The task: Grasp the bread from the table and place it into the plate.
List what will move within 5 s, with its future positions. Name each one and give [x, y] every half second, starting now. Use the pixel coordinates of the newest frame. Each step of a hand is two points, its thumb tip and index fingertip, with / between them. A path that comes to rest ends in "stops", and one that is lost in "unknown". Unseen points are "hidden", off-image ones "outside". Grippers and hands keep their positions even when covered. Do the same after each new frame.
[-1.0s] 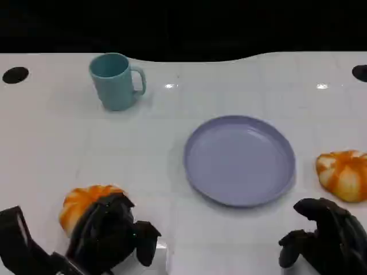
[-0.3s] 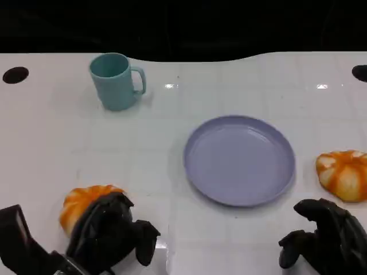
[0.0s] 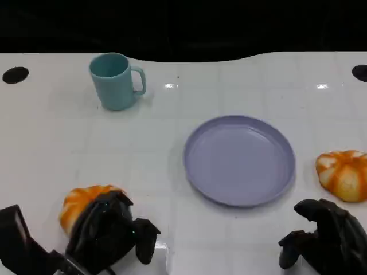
orange striped bread roll: [93, 212] [93, 212] [93, 212] [94, 212] [94, 212] [93, 211] [90, 207] [88, 204] [93, 195] [102, 175] [112, 160]
hand on the left: [145, 262]/[129, 216] [135, 233]/[166, 202] [139, 242]/[154, 159] [127, 243]/[144, 167] [114, 243]/[133, 175] [109, 237]/[124, 182] [113, 219]/[117, 186] [112, 210]/[115, 186] [111, 196]/[114, 184] [114, 176]/[117, 171] [124, 159]/[128, 156]

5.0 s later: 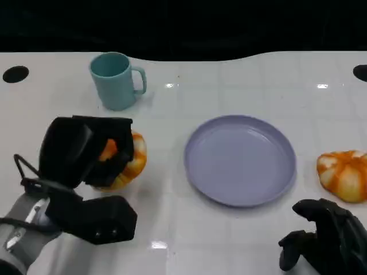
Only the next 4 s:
orange striped bread roll: [112, 160] [153, 134] [188, 138] [224, 142] [231, 171] stops
hand on the left: [124, 159]/[128, 156] [162, 135]/[166, 133] [203, 139]/[204, 137] [244, 143]/[241, 142] [246, 166]/[262, 132] [233, 172]/[262, 109] [205, 175]/[231, 144] [172, 213]/[178, 173] [139, 250]/[126, 203]

